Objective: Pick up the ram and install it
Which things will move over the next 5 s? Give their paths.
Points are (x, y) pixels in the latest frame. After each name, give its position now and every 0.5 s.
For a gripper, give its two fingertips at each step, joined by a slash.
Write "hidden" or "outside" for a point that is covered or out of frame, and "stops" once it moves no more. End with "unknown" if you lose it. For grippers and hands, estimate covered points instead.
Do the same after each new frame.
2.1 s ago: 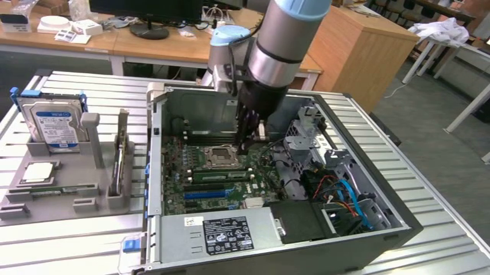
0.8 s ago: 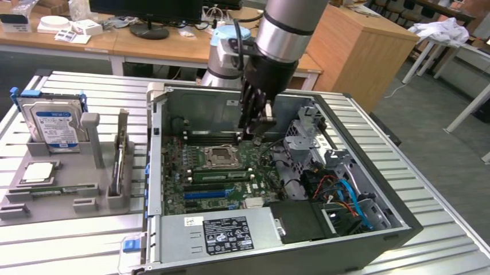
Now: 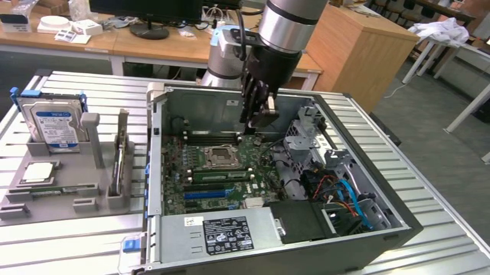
black robot gripper: (249, 133)/(245, 123) (249, 132)/(245, 124) (248, 132)/(246, 125) (248, 131)/(246, 126) (248, 130)/(247, 127) (247, 129)/(247, 127) (247, 129)/(247, 128) (249, 129)/(248, 127) (252, 128)/(251, 127) (258, 129)/(257, 127) (263, 129)/(262, 128)

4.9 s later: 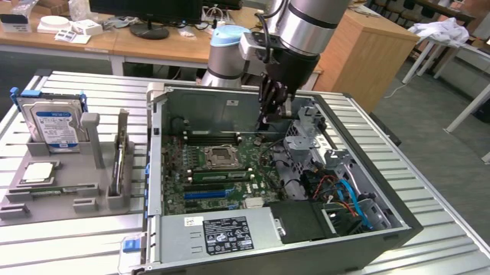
black robot gripper: (263, 129)/(262, 128) (262, 130)/(261, 129) (262, 131)/(261, 130) (261, 135)/(260, 133) (260, 138)/(259, 137) (259, 141)/(258, 139) (258, 143)/(257, 141) (257, 145)/(256, 144) (256, 148)/(256, 146) (255, 150)/(255, 148) (255, 152)/(254, 150)

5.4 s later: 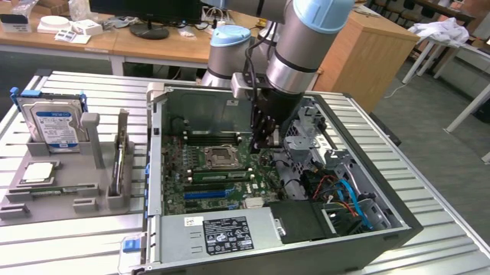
black robot gripper: (254, 154)/(253, 152) (253, 155)/(253, 153) (252, 157)/(252, 155) (252, 158)/(251, 157) (252, 159)/(251, 157) (252, 160)/(251, 158) (252, 161)/(251, 159) stops

